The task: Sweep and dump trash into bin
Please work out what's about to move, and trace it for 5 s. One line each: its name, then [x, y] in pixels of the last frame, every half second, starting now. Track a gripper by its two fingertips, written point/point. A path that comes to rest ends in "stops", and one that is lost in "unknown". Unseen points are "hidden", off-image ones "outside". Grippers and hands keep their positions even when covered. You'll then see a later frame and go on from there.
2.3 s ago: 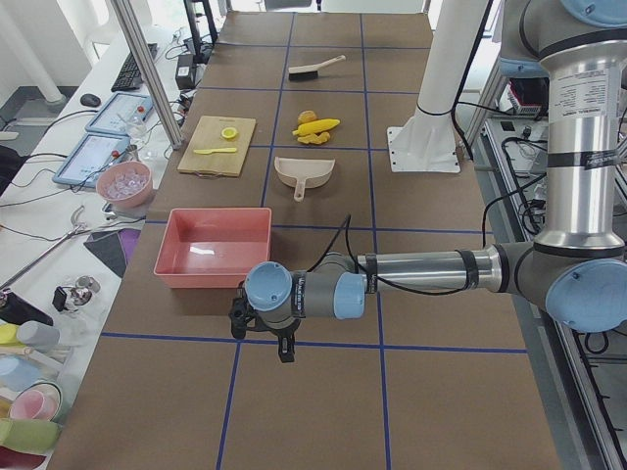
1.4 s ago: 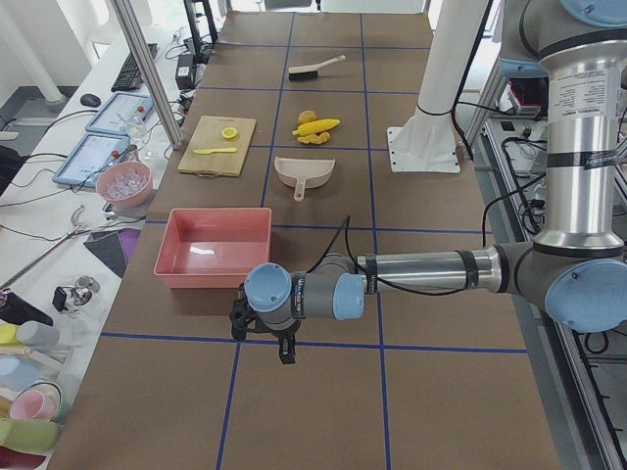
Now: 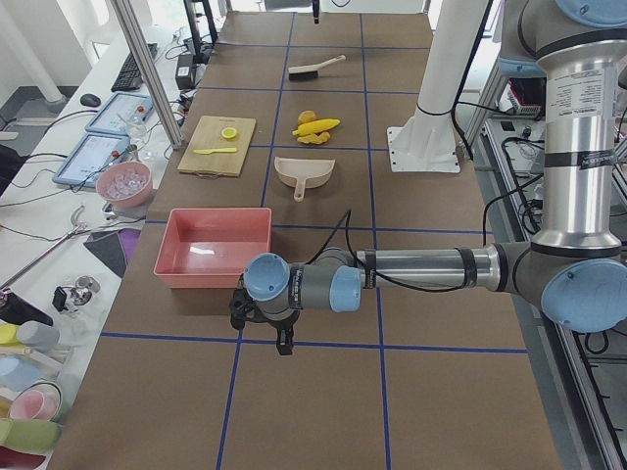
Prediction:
beige hand brush with black bristles: [311, 70] [311, 70] [311, 70] [311, 70] [311, 70] [308, 70] [306, 70] [299, 64] [292, 58] [287, 53] [284, 51]
robot's left gripper: [289, 345]/[290, 310] [287, 343]/[289, 308] [278, 331]/[281, 296] [259, 266]/[268, 237] [257, 206]/[272, 183] [268, 175]/[288, 161] [296, 168]/[319, 159] [295, 174]/[320, 173] [293, 183]/[318, 183] [292, 191]/[315, 191] [297, 194]/[318, 194]
robot's right gripper: [315, 26]/[316, 18] [317, 44]/[317, 36] [328, 57]/[326, 49] [335, 65]/[332, 56] [337, 67]/[335, 62] [336, 66]/[335, 64] [333, 67]/[332, 65] [325, 67]/[324, 64] [320, 59]/[320, 57] [318, 55]/[317, 53] [313, 53]/[313, 51]

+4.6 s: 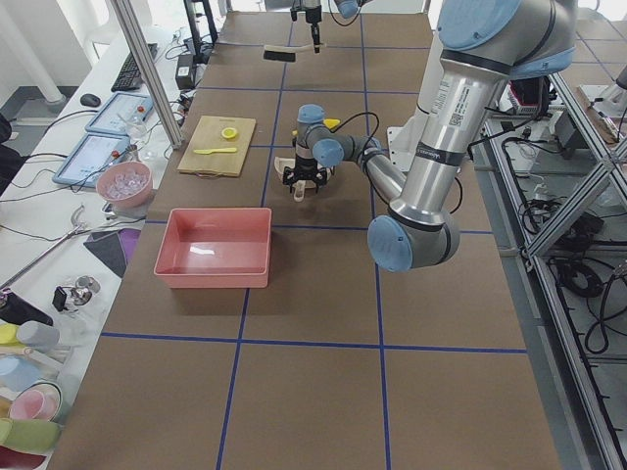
beige dustpan: [304, 173] [301, 175] [298, 168] [294, 160] [296, 161] [302, 161] stops
beige hand brush with black bristles: [286, 52] [283, 51] [290, 52] [297, 53] [304, 66] [313, 84] [318, 96] [320, 103] [323, 109] [325, 114] [328, 118]
robot's left gripper: [292, 192]/[316, 192] [300, 195]/[317, 195] [301, 192]/[309, 191] [296, 177]/[304, 177] [299, 180]/[307, 179] [306, 180]/[314, 179] stops
robot's right gripper: [316, 54]/[315, 52] [315, 52]/[315, 51] [321, 50]/[321, 50] [330, 51]/[329, 51] [334, 64]/[333, 64] [342, 82]/[341, 82] [353, 94]/[352, 94] [354, 99]/[353, 99] [357, 105]/[357, 105] [360, 109]/[360, 109] [365, 117]/[365, 117]

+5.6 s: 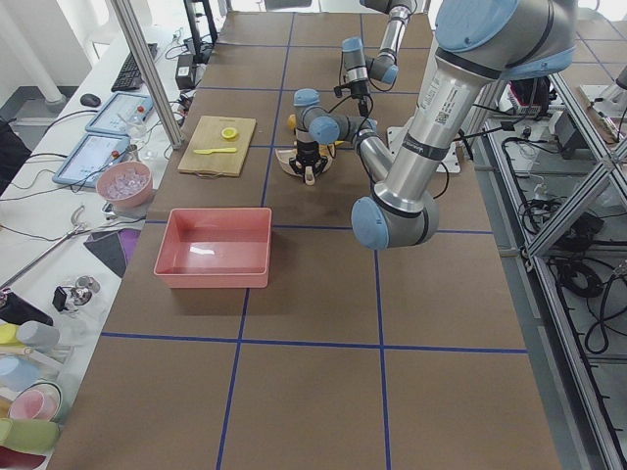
beige hand brush with black bristles: [331, 123] [328, 123] [324, 123] [320, 122] [318, 118] [315, 115] [314, 114] [315, 124] [315, 130] [313, 125] [301, 110]
yellow corn cob: [321, 142] [319, 145] [317, 147] [315, 150] [314, 150] [314, 150] [313, 150] [310, 152] stops
brown potato: [297, 121] [297, 121] [297, 121] [297, 121] [297, 121] [297, 121] [296, 124] [292, 134] [290, 142] stops
robot's right gripper: [366, 131]/[366, 131] [365, 136]/[365, 136] [363, 142]/[363, 142] [353, 129]/[353, 129] [339, 99]/[339, 99] [340, 99]/[340, 99] [348, 115]/[348, 115] [351, 131]/[351, 130] [350, 138]/[350, 137] [351, 140]/[351, 139] [349, 134]/[350, 134]

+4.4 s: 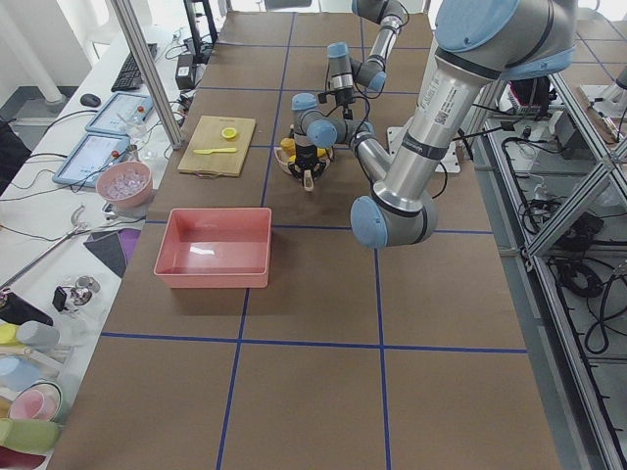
beige dustpan: [303, 163] [301, 160] [300, 157] [294, 147] [268, 151] [242, 155] [216, 160] [202, 184] [197, 210] [192, 238] [206, 241]
beige hand brush with black bristles: [315, 129] [304, 114] [293, 98] [278, 77] [284, 76] [289, 75] [295, 74] [295, 74] [297, 72] stops
yellow corn cob: [307, 154] [305, 153] [304, 152] [299, 144] [273, 148] [246, 152] [220, 156] [207, 181] [201, 206] [196, 231] [212, 228]
brown potato: [289, 145] [288, 143] [287, 141] [282, 132] [256, 136] [231, 140] [205, 144] [192, 169] [185, 196] [177, 223] [188, 230]
yellow ginger root: [309, 163] [309, 160] [309, 157] hidden hidden hidden hidden hidden hidden [225, 219] [231, 223]
robot's left gripper: [304, 185]/[312, 185] [303, 185]/[311, 184] [303, 182]/[310, 181] [297, 172]/[304, 173] [272, 163]/[281, 163] [247, 168]/[256, 167] [232, 195]/[242, 193] [221, 224]/[232, 222] [222, 257]/[234, 253] [217, 272]/[229, 267] [225, 272]/[236, 268]
robot's right gripper: [351, 139]/[351, 139] [351, 138]/[351, 137] [335, 114]/[336, 113] [312, 84]/[313, 84] [312, 81]/[313, 80] [322, 81]/[322, 79] [324, 76]/[324, 74] [325, 74]/[324, 71] [326, 70]/[325, 67] stops

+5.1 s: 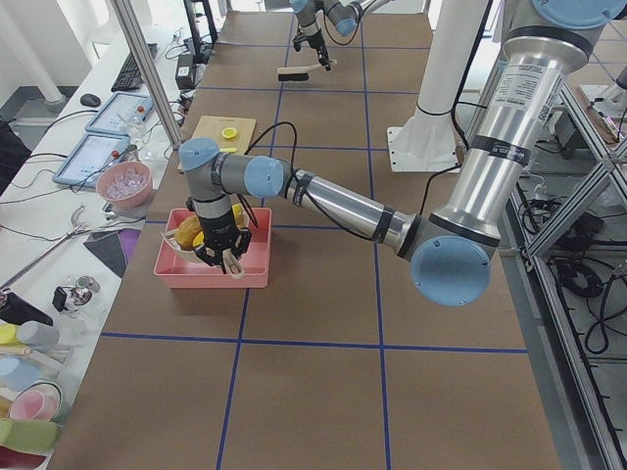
beige dustpan: [208, 241] [217, 247] [225, 251] [220, 248] [221, 249] [221, 250] [220, 251] [217, 253] [212, 254] [206, 249] [206, 236]
yellow corn cob: [214, 228] [218, 236] [221, 242] [211, 238] [206, 242] [201, 246] stops
brown potato: [189, 231] [198, 237] [205, 242] [197, 238] [194, 238] stops
yellow ginger root: [231, 223] [237, 230] [243, 237] [240, 232] [238, 239] [236, 245] stops
robot's left gripper: [227, 272]/[238, 268] [235, 277]/[246, 273] [231, 280]/[242, 277] [221, 270]/[233, 267] [223, 269]/[235, 266] [217, 267]/[230, 265] [208, 265]/[221, 263] [208, 266]/[221, 265] [216, 269]/[229, 265] [237, 265]/[247, 259] [250, 256]/[256, 248]
robot's right gripper: [329, 71]/[329, 68] [330, 73]/[330, 70] [331, 75]/[331, 71] [329, 76]/[328, 73] [328, 77]/[328, 74] [328, 78]/[328, 73] [327, 78]/[327, 71] [313, 66]/[314, 56] [301, 37]/[300, 28] [315, 17]/[312, 8] [320, 13]/[317, 3]

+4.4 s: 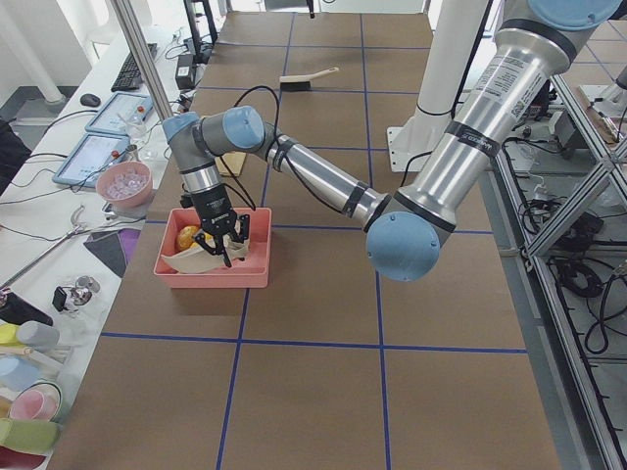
beige dustpan: [206, 253] [206, 239] [206, 226] [213, 203] [240, 154] [264, 127] [285, 139] [303, 150] [306, 155] [310, 159] [310, 159]
robot's left gripper: [231, 267]/[241, 262] [248, 258]/[255, 250] [252, 250]/[257, 241] [245, 214]/[252, 206] [263, 159]/[270, 155] [279, 148]/[287, 145] [293, 154]/[301, 153] [306, 172]/[314, 172] [310, 177]/[317, 177] [304, 175]/[320, 176] [279, 158]/[303, 160]

